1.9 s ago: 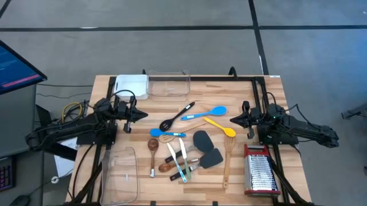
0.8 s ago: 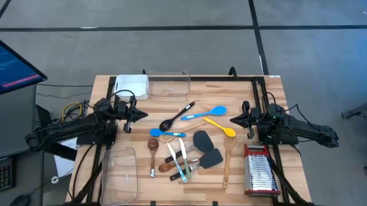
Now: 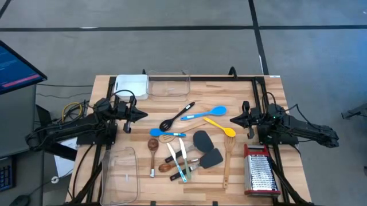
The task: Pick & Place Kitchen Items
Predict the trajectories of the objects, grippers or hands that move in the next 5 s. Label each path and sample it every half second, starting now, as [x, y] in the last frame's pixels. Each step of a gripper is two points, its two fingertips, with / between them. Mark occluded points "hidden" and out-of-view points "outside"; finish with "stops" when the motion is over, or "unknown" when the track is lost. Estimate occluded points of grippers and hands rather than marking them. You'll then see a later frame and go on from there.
robot's right gripper: [230, 120]/[230, 120] [231, 118]/[231, 118] [233, 109]/[233, 109] [236, 105]/[236, 105] [239, 104]/[239, 104] [230, 103]/[230, 103] [225, 103]/[225, 103] [220, 107]/[220, 107] [217, 111]/[217, 111] [219, 115]/[219, 115] [220, 119]/[220, 119]

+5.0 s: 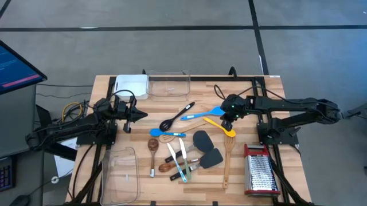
robot's right gripper: [220, 119]/[220, 119] [220, 123]/[220, 122] [219, 124]/[220, 120] [219, 125]/[221, 117] [218, 125]/[221, 117] [219, 126]/[221, 119] [220, 127]/[222, 120] [218, 127]/[222, 120] [218, 129]/[222, 122] [219, 125]/[220, 122] [219, 124]/[220, 123]

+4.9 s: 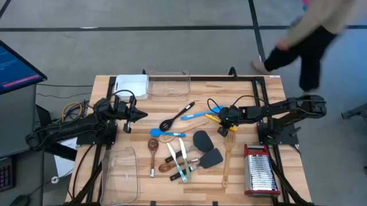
yellow slotted spoon: [222, 123] [222, 123] [220, 124] [221, 114] [222, 100] [224, 100] [226, 100] [221, 100] [217, 100] [208, 99] [195, 98]
robot's left gripper: [148, 115]/[148, 115] [148, 115]/[148, 115] [148, 115]/[148, 115] [148, 115]/[148, 115] [148, 114]/[148, 114] [148, 107]/[148, 107] [150, 106]/[150, 106] [165, 102]/[165, 102] [181, 96]/[181, 96] [185, 93]/[186, 95] [186, 95]/[188, 100]
robot's right gripper: [219, 124]/[219, 123] [219, 124]/[219, 124] [216, 126]/[216, 125] [219, 116]/[219, 115] [226, 96]/[226, 95] [228, 97]/[228, 97] [224, 99]/[224, 98] [217, 99]/[218, 98] [213, 98]/[213, 98] [205, 98]/[206, 97] [192, 97]/[193, 96]

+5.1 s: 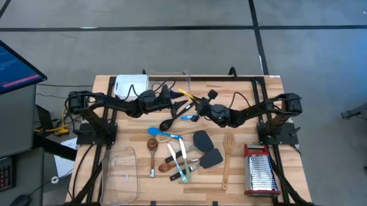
yellow slotted spoon: [192, 97] [189, 99] [186, 100] [187, 100] [187, 101] [187, 101] [187, 101] [187, 100] [184, 92] [177, 82] [170, 81]
robot's left gripper: [186, 95]/[188, 101] [186, 92]/[188, 99] [187, 95]/[188, 101] [187, 96]/[188, 100] [187, 97]/[188, 98] [187, 97]/[188, 98] [187, 97]/[188, 98] [187, 97]/[188, 98] [183, 87]/[184, 88] [176, 75]/[177, 75] [170, 75]/[171, 76]
robot's right gripper: [190, 97]/[191, 96] [185, 98]/[186, 97] [185, 99]/[185, 98] [185, 98]/[185, 98] [185, 99]/[185, 98] [185, 99]/[185, 98] [185, 99]/[185, 98] [185, 101]/[187, 98] [200, 96]/[205, 89] [213, 95]/[216, 91] [217, 97]/[219, 94]

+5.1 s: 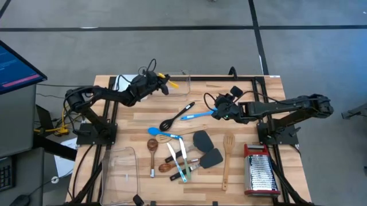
yellow slotted spoon: [169, 81] [169, 86] [166, 90] stops
robot's left gripper: [169, 76]/[170, 77] [168, 81]/[169, 81] [168, 83]/[170, 84] [163, 75]/[167, 77] [160, 69]/[165, 71] [169, 76]/[171, 79] [173, 85]/[173, 85] [170, 98]/[170, 99] [160, 107]/[160, 107] [158, 110]/[158, 110] [158, 110]/[158, 110]
robot's right gripper: [217, 96]/[219, 94] [216, 96]/[218, 94] [216, 96]/[218, 94] [216, 96]/[218, 94] [216, 96]/[218, 94] [217, 98]/[219, 95] [215, 104]/[216, 102] [207, 111]/[207, 111] [204, 116]/[204, 115] stops

